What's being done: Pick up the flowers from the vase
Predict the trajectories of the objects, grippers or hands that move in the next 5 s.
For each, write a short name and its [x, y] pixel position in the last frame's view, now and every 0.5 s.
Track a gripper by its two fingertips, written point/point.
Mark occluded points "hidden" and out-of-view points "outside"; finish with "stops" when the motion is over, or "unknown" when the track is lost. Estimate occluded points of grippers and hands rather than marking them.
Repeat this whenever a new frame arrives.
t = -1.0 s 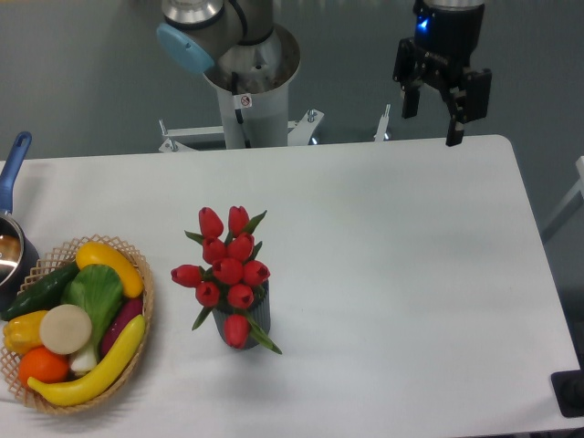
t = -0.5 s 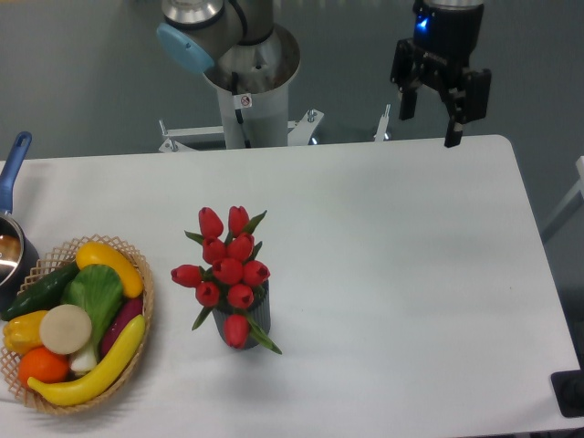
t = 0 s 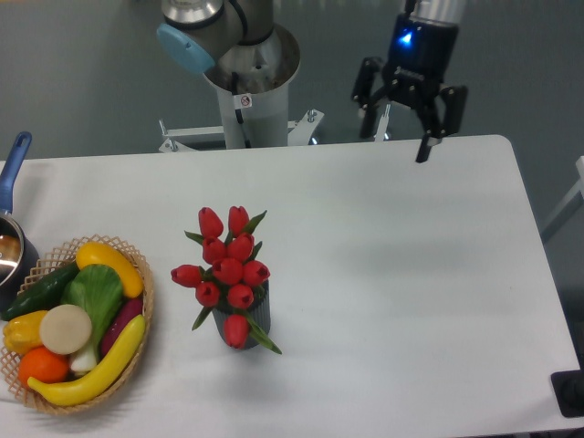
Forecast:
red tulip bouquet: [228, 272] [228, 272] [228, 272] [228, 272] [228, 272] [228, 272] [228, 272] [228, 273] [226, 274] [227, 271] [238, 258]
gripper: [419, 160]/[366, 137] [377, 179]/[323, 157] [314, 210]/[267, 178] [296, 240]/[252, 203] [279, 268]/[239, 230] [271, 288]/[233, 248] [262, 299]/[226, 257] [253, 308]/[218, 265] [239, 302]/[221, 279] [235, 298]/[223, 283] [236, 283]/[221, 268]

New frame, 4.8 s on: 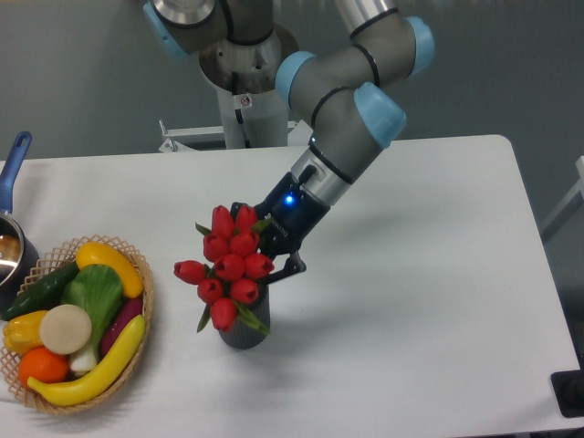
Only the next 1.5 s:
red tulip bouquet: [229, 266] [250, 249] [291, 221] [333, 195]
gripper: [235, 294]/[221, 278] [247, 277]/[228, 262] [267, 256]/[245, 240] [309, 238]/[284, 222]

